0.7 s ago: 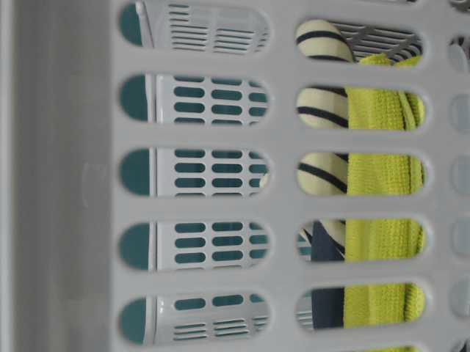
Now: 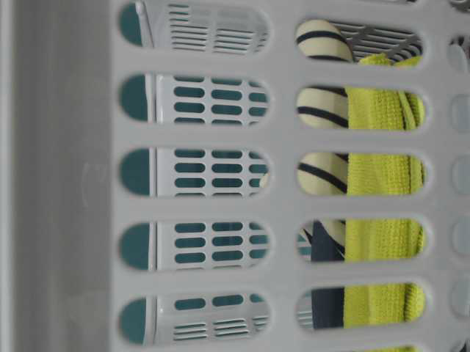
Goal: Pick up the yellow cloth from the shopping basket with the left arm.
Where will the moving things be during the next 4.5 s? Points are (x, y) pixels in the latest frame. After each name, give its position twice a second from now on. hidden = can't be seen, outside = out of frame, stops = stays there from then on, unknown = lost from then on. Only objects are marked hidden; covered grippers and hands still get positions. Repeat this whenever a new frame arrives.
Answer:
yellow cloth: (384, 208) (384, 208) (365, 206) (268, 194) (170, 182) (92, 172) hidden hidden hidden hidden

